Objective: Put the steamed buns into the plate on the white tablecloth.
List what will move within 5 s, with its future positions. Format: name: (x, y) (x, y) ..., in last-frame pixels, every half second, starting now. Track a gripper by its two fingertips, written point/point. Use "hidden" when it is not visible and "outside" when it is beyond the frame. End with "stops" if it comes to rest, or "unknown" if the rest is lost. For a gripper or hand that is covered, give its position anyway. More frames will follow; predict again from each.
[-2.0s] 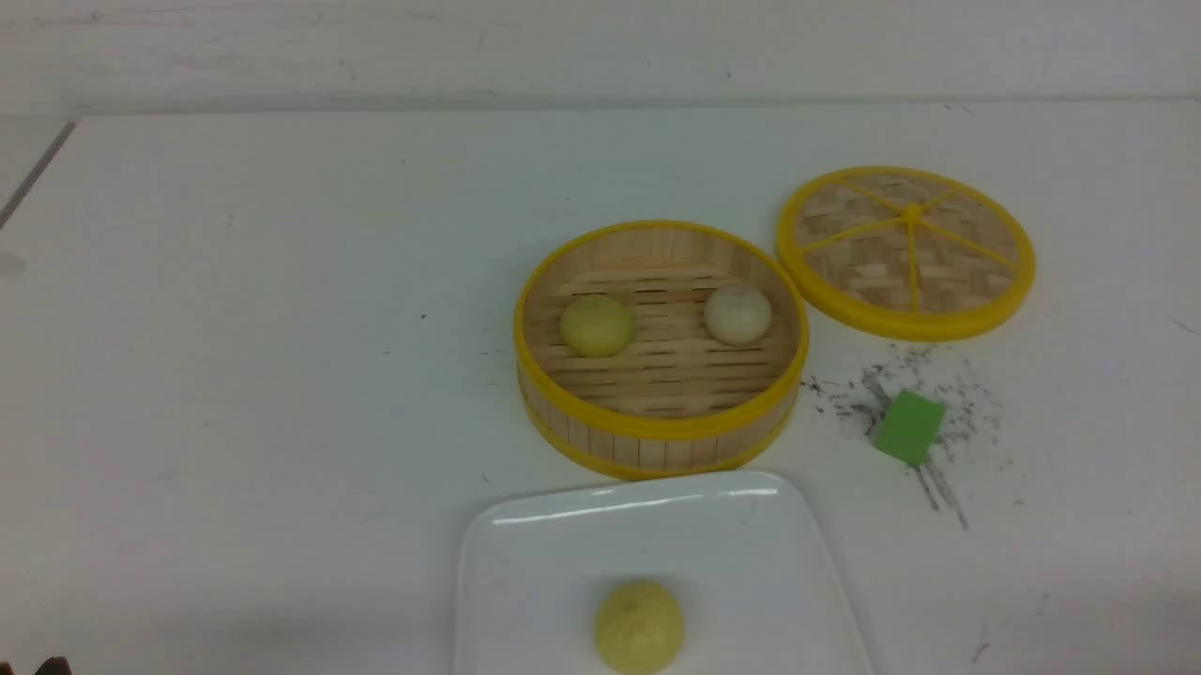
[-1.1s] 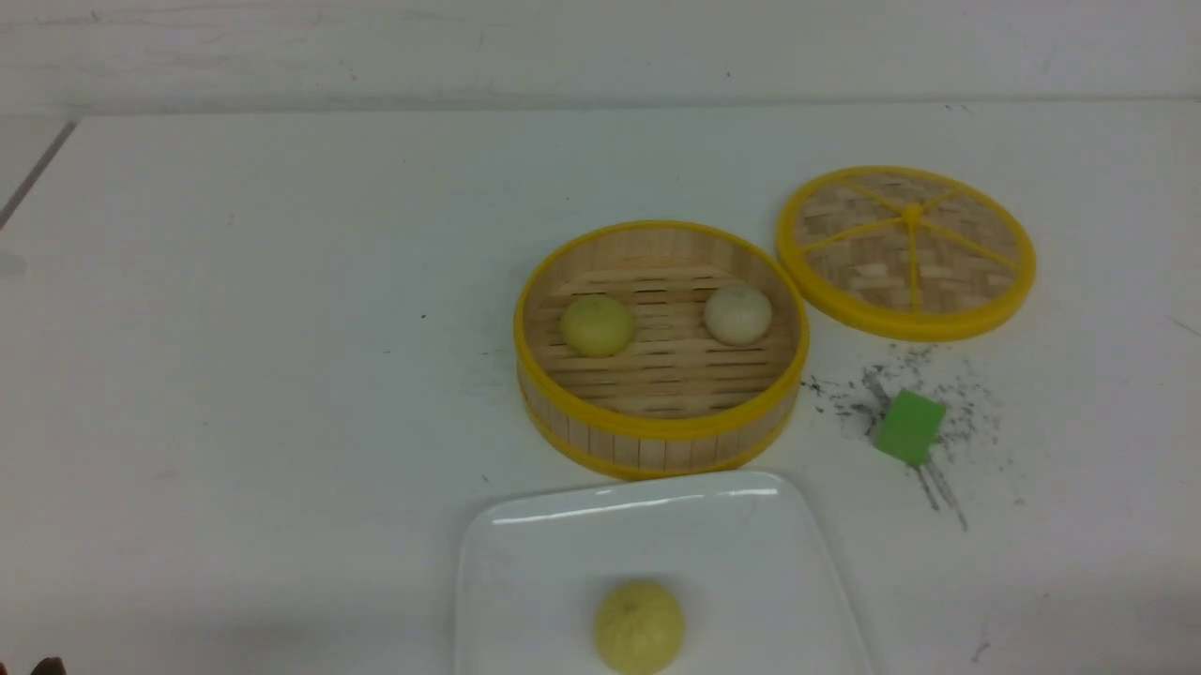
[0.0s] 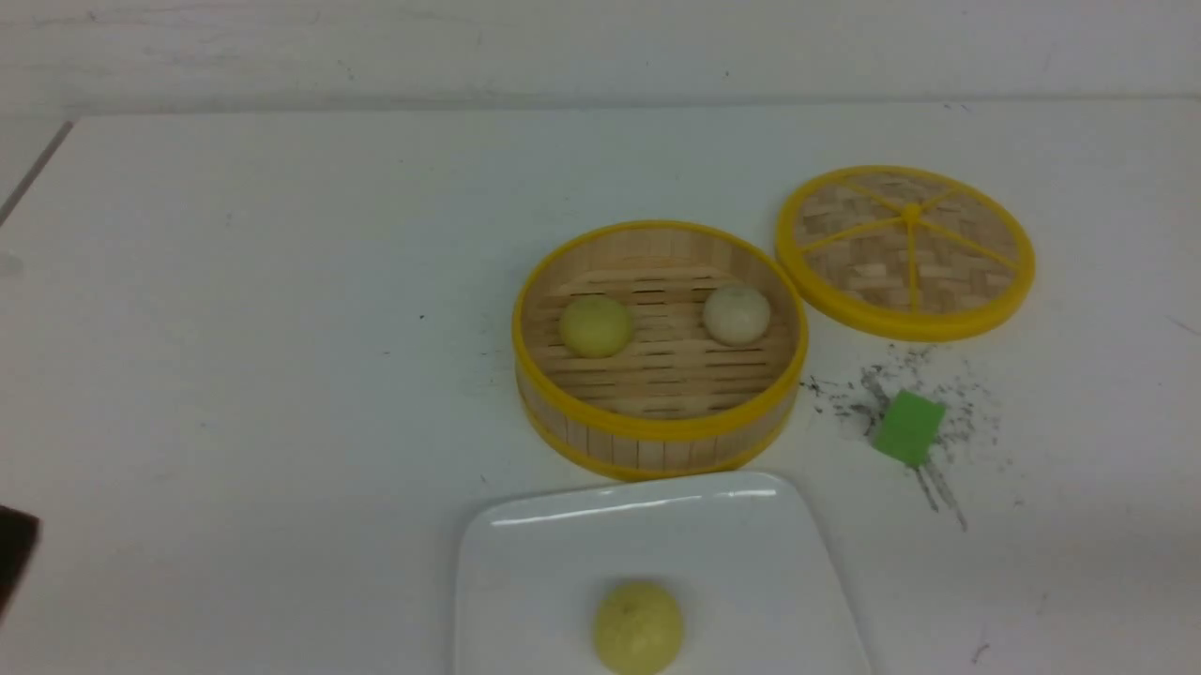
white steamed bun: (738, 315) (738, 315) (738, 315) (738, 315) (738, 316) (784, 450) (792, 581) (776, 631) stops
robot's left gripper: (18, 540)/(18, 530) (245, 612)/(245, 612) (274, 622)/(287, 617) (253, 634)/(304, 617) (251, 635)/(302, 618) (251, 643)/(302, 627) (248, 613)/(298, 596) (284, 480)/(319, 465) (481, 407)/(486, 407) (594, 299)/(659, 302) (585, 337)/(601, 338)
robot's right gripper: outside outside (852, 300)/(895, 310) (711, 273)/(754, 267) (717, 285)/(734, 284) (800, 299)/(806, 298) (705, 588)/(744, 575) (982, 427)/(1004, 416) outside outside outside

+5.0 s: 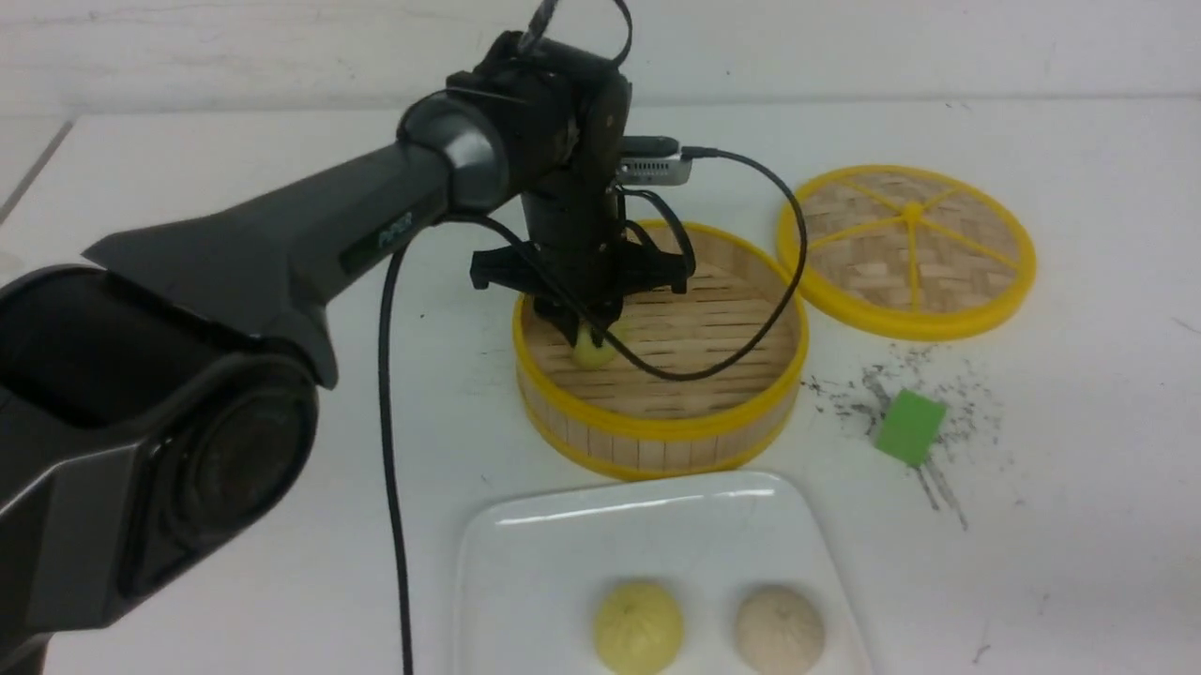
yellow steamed bun: (595, 336) (563, 113) (509, 621) stops
robot's left gripper: (585, 337)/(601, 338) (559, 125)/(563, 125) (487, 612)/(517, 612) (513, 567)/(603, 565) (518, 484)/(534, 486) (510, 478)/(510, 478) (515, 462)/(516, 462) (508, 459)/(511, 460) (492, 462)/(496, 463) (355, 305)/(360, 307) (201, 437)/(206, 438)

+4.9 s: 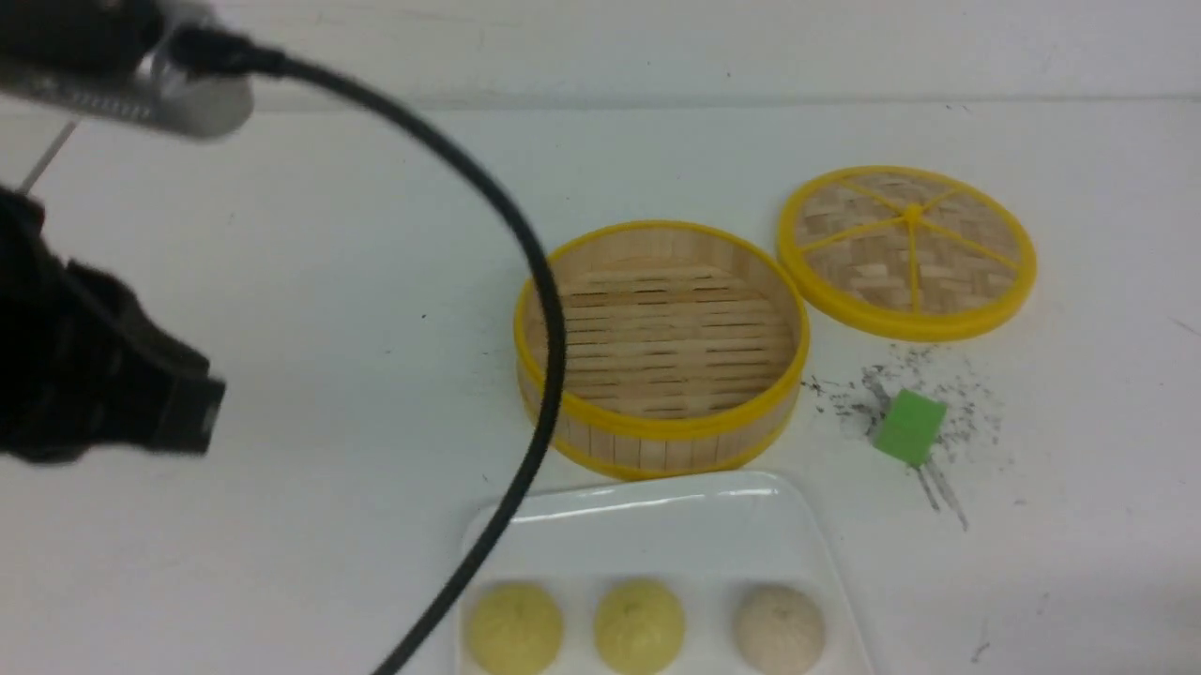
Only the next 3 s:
robot's left gripper: (181, 375)/(188, 378) (307, 471)/(310, 472) (314, 508)/(319, 509) (256, 554)/(265, 556) (65, 651)/(78, 651) outside outside

